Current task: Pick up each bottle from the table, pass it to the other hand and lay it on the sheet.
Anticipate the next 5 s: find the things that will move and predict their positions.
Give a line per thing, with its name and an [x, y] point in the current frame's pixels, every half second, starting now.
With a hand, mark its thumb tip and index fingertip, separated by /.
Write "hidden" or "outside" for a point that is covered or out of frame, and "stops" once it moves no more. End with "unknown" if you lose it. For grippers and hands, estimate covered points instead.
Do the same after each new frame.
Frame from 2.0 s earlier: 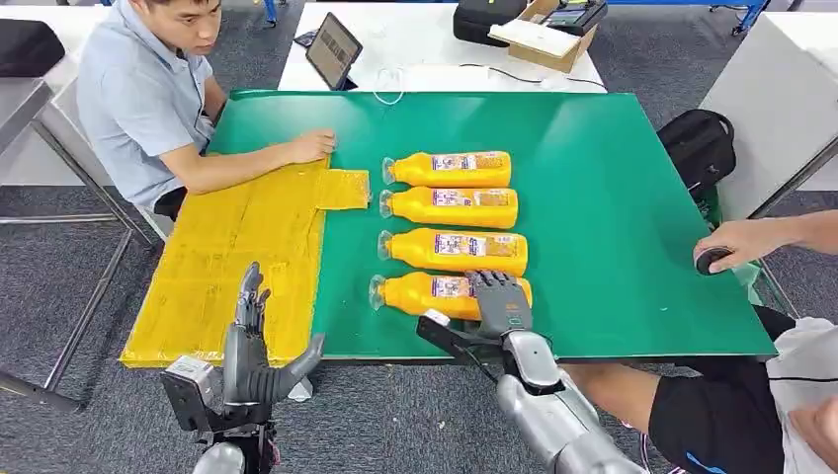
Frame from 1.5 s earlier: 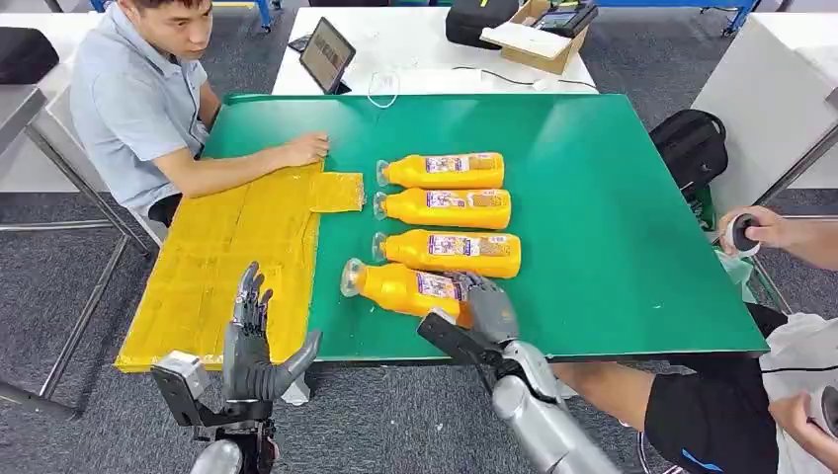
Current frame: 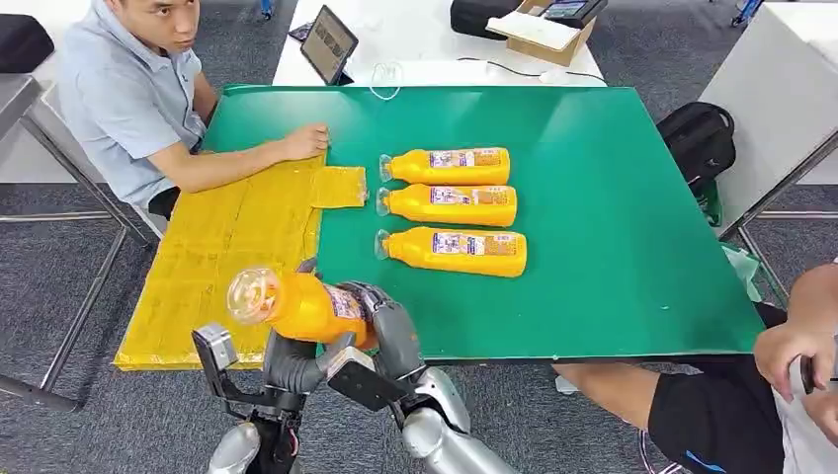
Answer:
orange detergent bottle: [310, 310] [301, 309] [292, 308] [283, 270] [273, 234] [255, 248] [254, 270] [264, 267] [271, 256] [279, 246] [274, 256]
black and white handheld controller: [805, 376] [813, 343] [821, 310] [817, 265] [808, 245] [795, 239] [761, 214] [712, 194] [663, 186] [613, 177] [604, 198]
black and white handheld controller: hidden hidden hidden [707, 406] [660, 389] [643, 365] [680, 345] hidden hidden hidden hidden
left robot hand: [351, 336]/[312, 261] [341, 328]/[309, 267] [331, 320]/[307, 272] [312, 291]/[270, 252] [291, 262]/[248, 222] [274, 270]/[250, 227] [279, 292]/[276, 242] [300, 303]/[290, 243] [321, 310]/[289, 239] [343, 318]/[288, 235] [351, 317]/[289, 228]
right robot hand: [346, 343]/[339, 284] [333, 356]/[328, 283] [321, 369]/[318, 282] [352, 393]/[364, 287] [397, 393]/[424, 278] [421, 381]/[451, 271] [421, 383]/[446, 277] [435, 365]/[460, 266] [464, 330]/[490, 242] [493, 295]/[520, 218] [503, 289]/[520, 222]
human hand (person in blue shirt) on the left: [321, 127]/[327, 136] [292, 92]/[300, 103] [263, 58]/[273, 70] [276, 99]/[283, 110] [285, 123]/[291, 134] [285, 123]/[291, 134] [288, 123]/[293, 134] [300, 142]/[309, 151] [317, 172]/[332, 179] [334, 203]/[355, 208] [414, 243]/[406, 261]
human hand (operator in white shirt) on the right: [822, 382]/[787, 397] [818, 342]/[792, 361] [813, 301]/[796, 325] [807, 265]/[790, 270] [801, 251]/[781, 248] [802, 247]/[766, 242] [773, 222]/[736, 213] [720, 204]/[690, 192] [666, 196]/[641, 183] [612, 189]/[591, 175] [604, 211]/[580, 200]
human hand with red bracelet (operator) on the left: [828, 397]/[805, 403] [822, 417]/[795, 425] [816, 437]/[784, 446] [746, 402]/[711, 419] [669, 373]/[632, 390] [654, 353]/[615, 367] [699, 333]/[651, 341] [745, 335]/[695, 341] [781, 350]/[735, 359] [818, 365]/[775, 377] [831, 381]/[802, 392]

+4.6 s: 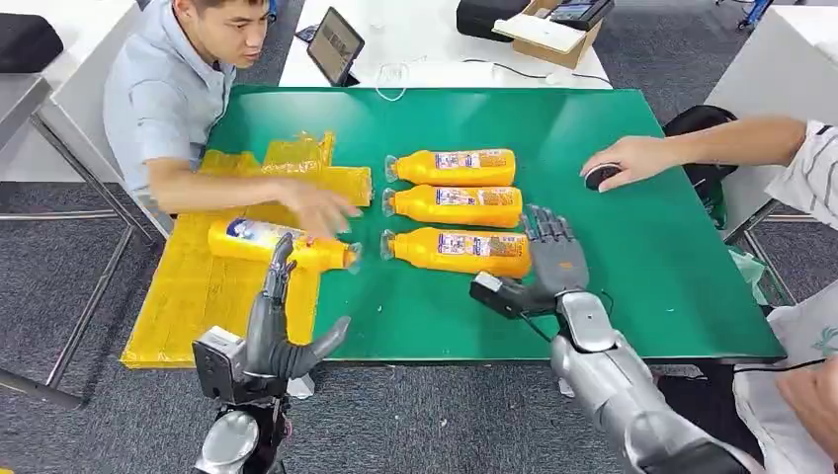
orange detergent bottle: [280, 244] [272, 259] [275, 254] [278, 250] [278, 193] [278, 145] stops
orange detergent bottle: [457, 250] [473, 262] [477, 272] [481, 262] [468, 263] [456, 262] [426, 255] [359, 271] [311, 291] [292, 305] [285, 290]
black and white handheld controller: [604, 175] [604, 204] [602, 206] [608, 221] [639, 213] [678, 211] [754, 268] [808, 333] [802, 354] [773, 337] [744, 291]
left robot hand: [347, 319]/[288, 234] [352, 317]/[289, 227] [351, 319]/[287, 225] [344, 319]/[280, 225] [328, 326]/[261, 238] [313, 330]/[245, 251] [335, 344]/[282, 268] [358, 342]/[306, 280] [357, 334]/[313, 276] [349, 337]/[322, 271] [332, 319]/[287, 275]
right robot hand: [499, 288]/[526, 213] [504, 289]/[519, 224] [499, 296]/[508, 234] [504, 288]/[519, 241] [494, 297]/[505, 249] [481, 305]/[492, 256] [446, 306]/[462, 252] [387, 324]/[398, 258] [348, 351]/[348, 272] [331, 376]/[324, 285] [349, 379]/[353, 279]
human hand (person in blue shirt) on the left: [338, 210]/[360, 213] [433, 251]/[418, 272] [436, 272]/[420, 291] [343, 220]/[347, 254] [324, 173]/[328, 195] [314, 144]/[318, 156] [327, 160]/[330, 170] stops
human hand (operator in white shirt) on the right: [601, 187]/[581, 173] [605, 217]/[580, 207] [601, 217]/[583, 207] [609, 232]/[591, 223] [641, 217]/[620, 217] [684, 210]/[657, 218] [770, 266]/[735, 283] [822, 325]/[797, 355] [825, 344]/[794, 373] [810, 331]/[763, 353] [778, 291]/[739, 289]
human hand with red bracelet (operator) on the left: [825, 368]/[783, 381] [833, 384]/[807, 394] [833, 390]/[811, 401] [835, 403]/[821, 411] [830, 413]/[805, 424] [825, 411]/[792, 425] outside outside outside outside [773, 400]/[740, 417]

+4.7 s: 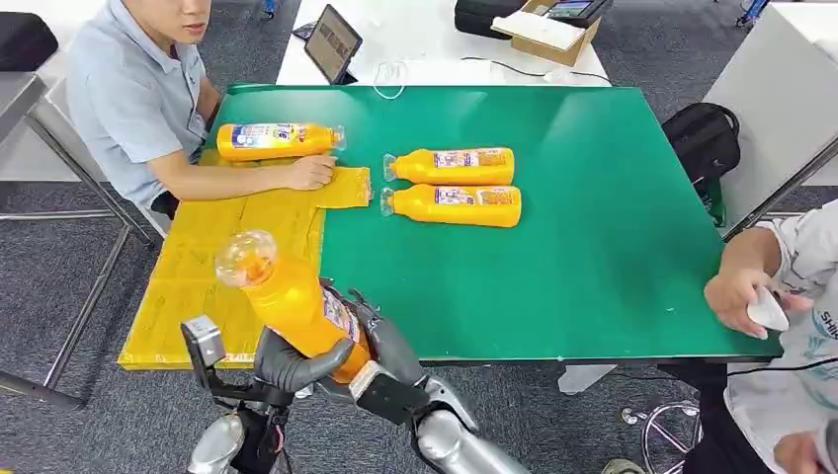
orange detergent bottle: [296, 308] [277, 278] [296, 258] [305, 254] [310, 269] [314, 279] [309, 278] [303, 278] [275, 251] [265, 186] [267, 169]
orange detergent bottle: [453, 204] [453, 204] [453, 204] [453, 204] [453, 204] [458, 224] [465, 256] [472, 288] stops
black and white handheld controller: [767, 309] [728, 279] [725, 261] [744, 245] [741, 231] [733, 225] [731, 224] [729, 222] [708, 218] [670, 219] [646, 217]
black and white handheld controller: hidden [723, 373] [651, 361] [605, 351] [649, 331] hidden hidden hidden hidden hidden hidden
left robot hand: [350, 342]/[322, 282] [320, 304]/[264, 271] [309, 285]/[285, 243] [298, 280]/[308, 228] [305, 299]/[316, 234] [302, 305]/[291, 236] [282, 295]/[233, 236] [262, 285]/[176, 235] [277, 291]/[186, 233] [290, 294]/[204, 231] [309, 306]/[237, 236]
right robot hand: [327, 386]/[331, 291] [363, 374]/[368, 272] [390, 349]/[402, 241] [403, 327]/[418, 217] [411, 324]/[422, 217] [414, 335]/[428, 234] [415, 349]/[436, 257] [415, 364]/[444, 281] [455, 346]/[475, 272] [468, 336]/[488, 265] [479, 322]/[496, 253]
human hand (person in blue shirt) on the left: [330, 158]/[334, 168] [330, 158]/[334, 168] [332, 158]/[335, 168] [333, 158]/[337, 168] [333, 159]/[337, 168] [349, 184]/[352, 197] [374, 223]/[374, 244] [398, 263]/[397, 291] [351, 251]/[346, 277] [343, 175]/[325, 196] [310, 199]/[308, 212]
human hand (operator in white shirt) on the right: [807, 304]/[762, 331] [759, 282]/[724, 261] [741, 267]/[722, 228] [767, 252]/[746, 212] [766, 245]/[744, 199] [751, 243]/[729, 201] [744, 240]/[718, 210] [738, 236]/[707, 219] [715, 233]/[684, 216] [674, 232]/[646, 219] [651, 229]/[625, 217]
human hand with red bracelet (operator) on the left: [812, 437]/[779, 450] [746, 375]/[714, 395] [661, 347]/[625, 362] [623, 343]/[583, 352] [666, 316]/[622, 330] outside outside outside outside outside outside

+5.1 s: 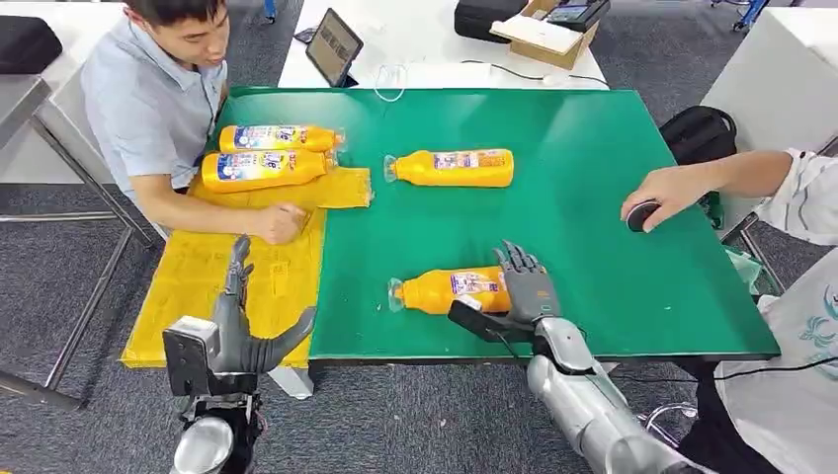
orange detergent bottle: [471, 291] [465, 278] [443, 260] [391, 241] [320, 247] [315, 254] [290, 284] [273, 293] [264, 283] [265, 259] [268, 221]
black and white handheld controller: [642, 216] [639, 223] [666, 227] [742, 263] [781, 344] [814, 356] [811, 360] [806, 345] [805, 319] [801, 301] [815, 290]
black and white handheld controller: hidden hidden hidden hidden hidden hidden hidden hidden hidden [818, 410] [741, 399]
left robot hand: [313, 309]/[245, 237] [315, 316]/[255, 243] [316, 324]/[262, 250] [328, 333]/[278, 256] [351, 350]/[298, 267] [344, 344]/[289, 265] [338, 326]/[288, 244] [329, 312]/[288, 238] [319, 303]/[286, 246] [308, 280]/[275, 242] [277, 262]/[235, 215]
right robot hand: [482, 318]/[498, 250] [486, 309]/[499, 248] [471, 301]/[483, 251] [406, 297]/[427, 244] [342, 306]/[361, 242] [325, 313]/[350, 253] [317, 332]/[320, 267] [309, 342]/[305, 269] [301, 344]/[302, 263] [288, 346]/[299, 261] [270, 353]/[268, 266]
human hand (person in blue shirt) on the left: [301, 210]/[304, 221] [309, 216]/[309, 230] [308, 218]/[306, 231] [307, 212]/[305, 225] [302, 209]/[302, 222] [307, 208]/[306, 221] [309, 209]/[307, 221] [310, 210]/[308, 221] [311, 210]/[310, 221] [300, 196]/[301, 207] [263, 151]/[271, 160]
human hand (operator in white shirt) on the right: [647, 228]/[622, 216] [644, 230]/[622, 223] [676, 224]/[650, 236] [761, 261]/[732, 285] [800, 349]/[768, 362] [828, 358]/[799, 378] [831, 364]/[798, 380] [829, 346]/[794, 353] [828, 311]/[793, 308] [826, 287]/[788, 287] [827, 271]/[798, 303]
human hand with red bracelet (operator) on the left: outside outside outside outside outside outside outside outside outside [809, 407]/[781, 428] [745, 372]/[717, 398]

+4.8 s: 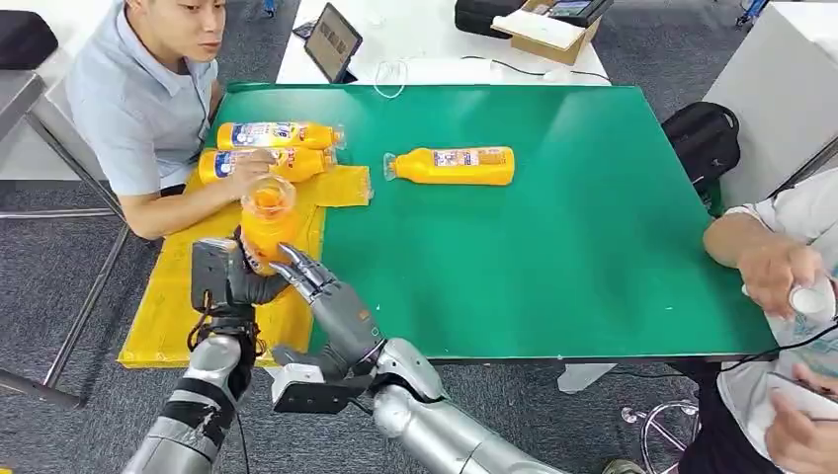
orange detergent bottle: [268, 229] [268, 210] [266, 233] [279, 262] [282, 271] [283, 276] [280, 276] [280, 276] [277, 270] [262, 242] [260, 229]
orange detergent bottle: [452, 166] [452, 166] [452, 166] [452, 166] [452, 166] [452, 166] [457, 199] [461, 273] [455, 282] [458, 276] [455, 274]
black and white handheld controller: [804, 299] [831, 276] [834, 266] [829, 258] [821, 251] [817, 218] [787, 168] [712, 180] [659, 228] [651, 244] [665, 249]
black and white handheld controller: [799, 401] [653, 395] [643, 369] [625, 359] [702, 335] [749, 321] hidden hidden hidden hidden hidden
left robot hand: [288, 272]/[240, 229] [259, 246]/[228, 194] [251, 259]/[249, 207] [268, 284]/[276, 236] [283, 299]/[291, 237] [304, 285]/[292, 218] [298, 248]/[247, 189] [261, 261]/[189, 207] [292, 309]/[217, 234] [302, 295]/[226, 220] [308, 293]/[234, 214]
right robot hand: [276, 352]/[274, 266] [261, 355]/[259, 267] [240, 385]/[220, 289] [244, 409]/[211, 309] [290, 411]/[255, 319] [327, 410]/[306, 321] [359, 396]/[377, 301] [418, 362]/[457, 275] [495, 325]/[501, 256] [489, 305]/[499, 238] [488, 300]/[495, 240]
human hand (person in blue shirt) on the left: [267, 155]/[275, 162] [258, 147]/[264, 156] [244, 130]/[250, 139] [251, 131]/[258, 140] [251, 140]/[258, 149] [301, 150]/[311, 157] [389, 195]/[394, 204] [400, 264]/[390, 285] [374, 247]/[373, 275] [314, 244]/[319, 263] outside
human hand (operator in white shirt) on the right: [821, 275]/[782, 309] [835, 264]/[824, 295] [835, 251]/[829, 280] [829, 249]/[817, 275] [830, 238]/[806, 252] [829, 202]/[798, 214] [797, 161]/[765, 168] [722, 194]/[691, 177] [668, 245]/[634, 230] [663, 261]/[628, 249] [678, 263]/[645, 256]
human hand with red bracelet (operator) on the left: [800, 369]/[774, 397] [663, 377]/[632, 401] [647, 347]/[621, 375] [639, 344]/[604, 361] [719, 319]/[672, 331] [767, 304]/[712, 313] outside outside outside outside outside

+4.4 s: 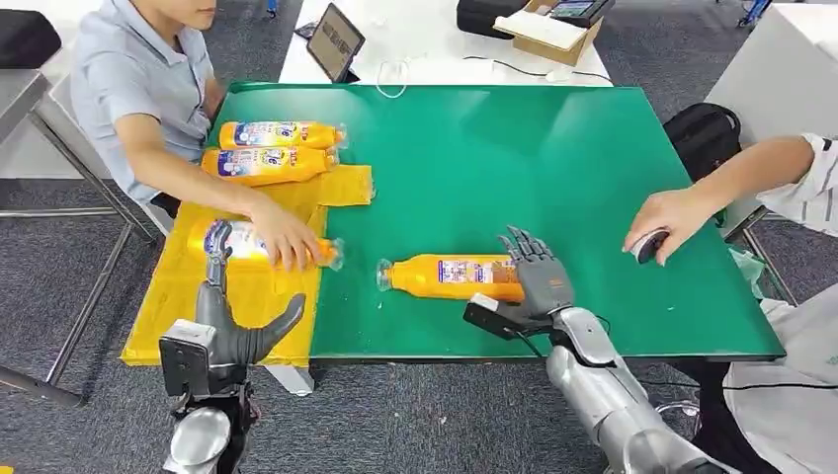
orange detergent bottle: [262, 245] [260, 231] [258, 218] [257, 204] stops
orange detergent bottle: [458, 276] [455, 274] [452, 272] [449, 270] [413, 266] [382, 261] [298, 291] [273, 305] [272, 306] [280, 289] [255, 245]
black and white handheld controller: [648, 244] [663, 248] [677, 252] [691, 257] [720, 229] [766, 286] [806, 361] [806, 382] [800, 370] [804, 328] [776, 275]
left robot hand: [301, 296]/[224, 221] [307, 294]/[232, 216] [313, 292]/[241, 210] [318, 289]/[249, 204] [309, 321]/[247, 239] [319, 357]/[264, 272] [337, 348]/[291, 257] [336, 333]/[298, 245] [335, 331]/[301, 268] [336, 303]/[308, 262] [297, 269]/[238, 245]
right robot hand: [490, 306]/[500, 237] [488, 301]/[496, 240] [486, 296]/[491, 242] [484, 291]/[487, 245] [449, 308]/[457, 253] [416, 314]/[436, 251] [371, 343]/[365, 266] [342, 355]/[326, 280] [331, 358]/[305, 278] [315, 370]/[319, 270] [318, 404]/[322, 295]
human hand (operator in white shirt) on the right: [660, 261]/[625, 247] [675, 262]/[642, 254] [690, 264]/[659, 261] [704, 266]/[676, 268] [738, 227]/[704, 241] [787, 285]/[749, 301] [825, 368]/[789, 380] [826, 388]/[790, 400] [828, 376]/[782, 386] [829, 324]/[783, 343] [812, 275]/[770, 252]

